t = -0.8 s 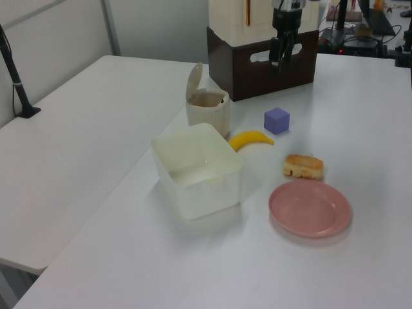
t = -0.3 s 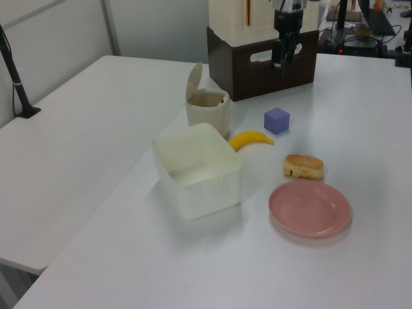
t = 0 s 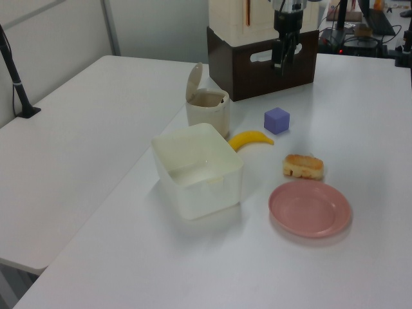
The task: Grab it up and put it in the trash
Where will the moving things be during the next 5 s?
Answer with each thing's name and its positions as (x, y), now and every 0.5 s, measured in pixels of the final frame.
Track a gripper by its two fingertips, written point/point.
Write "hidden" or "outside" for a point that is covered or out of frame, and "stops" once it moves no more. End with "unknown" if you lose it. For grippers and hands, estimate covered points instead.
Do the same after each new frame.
small white crumpled scrap: (308, 156) (308, 156) (308, 156) (308, 156) (308, 156) (309, 156) (305, 150) (265, 119) (222, 94) (209, 101) hidden
gripper: (290, 63)/(279, 74) (292, 70)/(282, 82) (302, 116)/(296, 130) (309, 134)/(305, 149) (312, 141)/(309, 155) (312, 150)/(309, 163) (310, 156)/(309, 161) (272, 117)/(270, 121) (218, 95)/(216, 98) (217, 74)/(208, 82) (243, 71)/(228, 83)

